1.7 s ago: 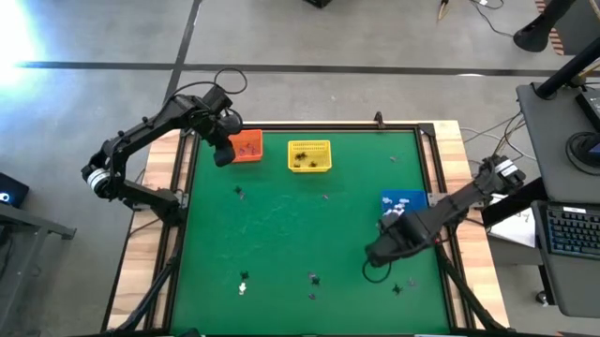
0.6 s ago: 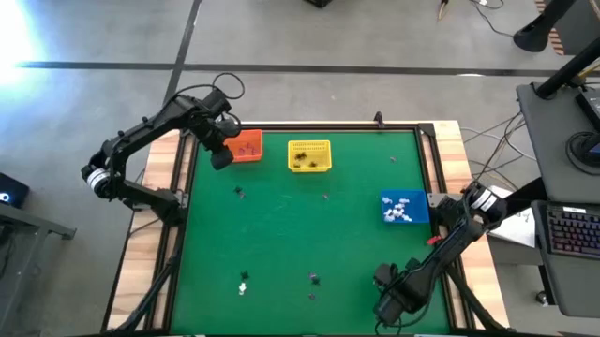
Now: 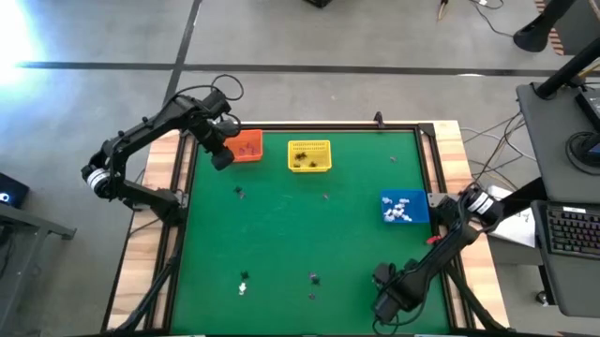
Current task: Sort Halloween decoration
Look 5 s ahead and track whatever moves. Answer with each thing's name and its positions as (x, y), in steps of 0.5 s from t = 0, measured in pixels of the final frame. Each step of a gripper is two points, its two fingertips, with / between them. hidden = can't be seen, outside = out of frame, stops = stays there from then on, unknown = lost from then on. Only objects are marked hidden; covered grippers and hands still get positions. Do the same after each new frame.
robot's left gripper: (227, 158)/(229, 162) (227, 158)/(229, 162) (227, 158)/(229, 161) (227, 158)/(229, 162) (227, 158)/(229, 161) (227, 158)/(229, 161) (228, 157)/(230, 161) (235, 149)/(237, 153) (237, 148)/(239, 152) (241, 147)/(242, 151) (233, 160)/(235, 165)
robot's right gripper: (397, 293)/(403, 286) (400, 287)/(402, 285) (401, 287)/(401, 287) (397, 290)/(397, 290) (370, 266)/(370, 266) (344, 226)/(344, 226) (322, 180)/(322, 180) (320, 159)/(320, 159) (314, 153)/(315, 153) stops

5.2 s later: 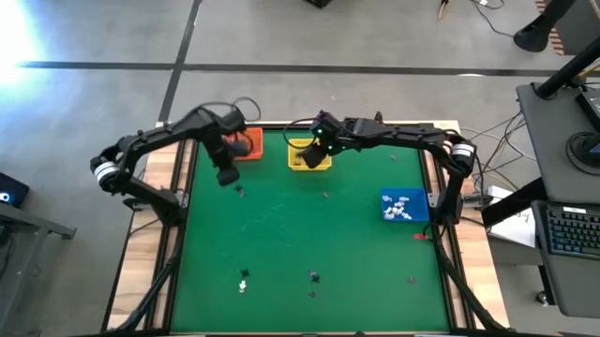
robot's left gripper: (232, 175)/(234, 181) (243, 188)/(244, 194) (244, 188)/(247, 194) (243, 186)/(246, 192) (243, 190)/(246, 196) (242, 192)/(244, 196) (244, 194)/(244, 194) (246, 195)/(246, 195) (255, 170)/(255, 170) (241, 145)/(241, 145) (240, 146)/(240, 147)
robot's right gripper: (312, 151)/(318, 147) (320, 151)/(325, 146) stops

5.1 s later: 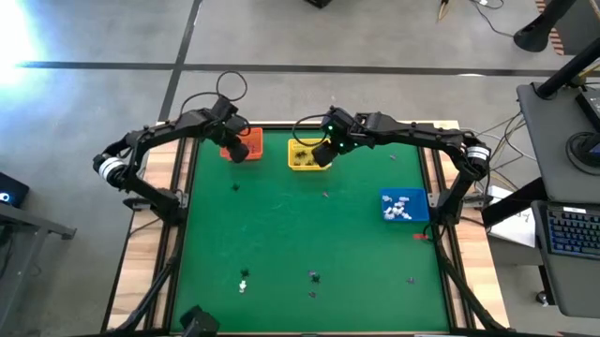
robot's left gripper: (240, 145)/(241, 145) (241, 130)/(244, 135) (235, 132)/(238, 137) (227, 159)/(230, 164) (230, 172)/(232, 178) (236, 204)/(237, 212) (235, 239)/(238, 248) (236, 260)/(240, 268) (243, 276)/(249, 284) (238, 282)/(245, 288) (237, 289)/(242, 295)
robot's right gripper: (323, 151)/(329, 147) (322, 164)/(328, 160) (324, 181)/(330, 177) (323, 186)/(329, 181) (323, 186)/(329, 181) (325, 186)/(330, 181) (330, 188)/(335, 182) (329, 188)/(335, 183) (330, 186)/(335, 181) (338, 190)/(343, 184) (338, 190)/(343, 184)

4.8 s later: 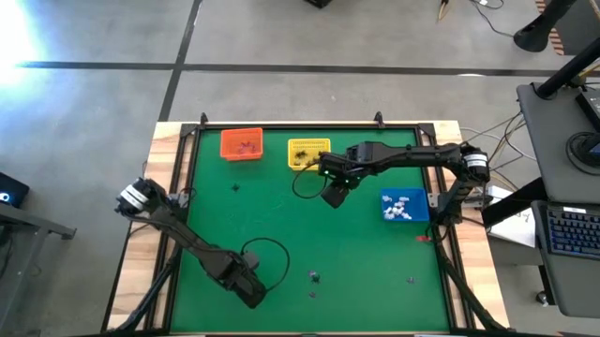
white toy ghost: hidden hidden hidden hidden hidden (275, 216) (279, 210) (283, 204) (285, 199) stops
robot's left gripper: (239, 286)/(245, 292) (237, 290)/(240, 293) (239, 293)/(239, 293) (244, 275)/(244, 275) (259, 242)/(259, 242) (273, 218)/(273, 218) (276, 209)/(276, 209) (283, 204)/(283, 204) (283, 201)/(283, 201) stops
robot's right gripper: (338, 190)/(343, 184) (338, 190)/(343, 184) (337, 197)/(341, 190) (336, 205)/(338, 198) (320, 210)/(322, 204) (291, 209)/(292, 201) (285, 210)/(286, 202) (284, 206)/(286, 198) (287, 205)/(289, 197) (287, 200)/(288, 195) (288, 197)/(288, 196)

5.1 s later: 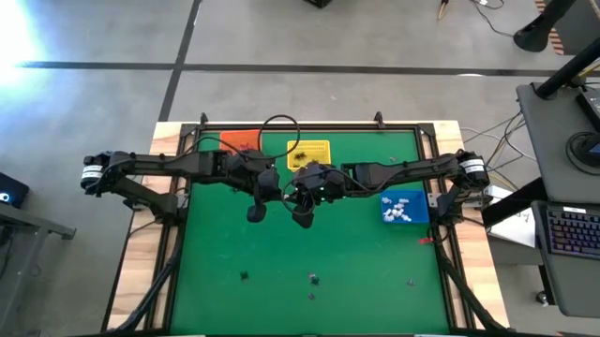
white toy ghost: (286, 196) (286, 194) (287, 192) (299, 188) hidden hidden hidden hidden hidden hidden hidden
robot's left gripper: (285, 200)/(285, 200) (286, 196)/(286, 198) (286, 192)/(286, 200) (282, 188)/(282, 196) (276, 190)/(275, 198) (272, 192)/(271, 200) (270, 192)/(269, 200) (270, 192)/(269, 200) (270, 192)/(269, 199) (268, 181)/(268, 189) (277, 177)/(278, 187)
robot's right gripper: (288, 197)/(288, 196) (288, 194)/(288, 194) (288, 190)/(288, 190) (298, 189)/(298, 189) (332, 195)/(332, 195) (353, 194)/(353, 194) (380, 190)/(380, 189) (399, 201)/(399, 201) (399, 205)/(399, 205) (396, 207)/(402, 205) (387, 202)/(393, 199)

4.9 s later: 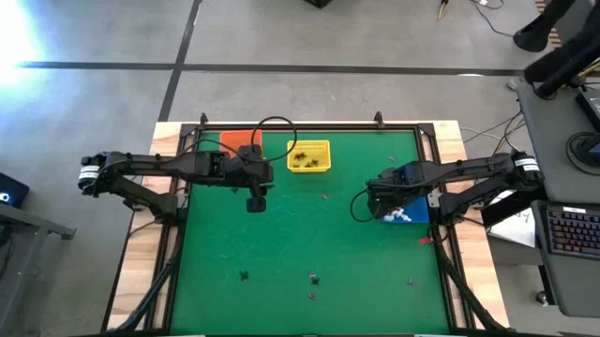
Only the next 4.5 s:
robot's left gripper: (274, 175)/(275, 185) (292, 181)/(292, 192) (313, 179)/(312, 189) (318, 185)/(317, 194) (321, 187)/(321, 196) (321, 191)/(322, 199) (325, 190)/(326, 199) (325, 192)/(327, 201) (324, 194)/(324, 196) (323, 194)/(323, 194)
robot's right gripper: (389, 205)/(396, 202) (378, 190)/(384, 186) (382, 176)/(388, 171) (387, 173)/(392, 168) stops

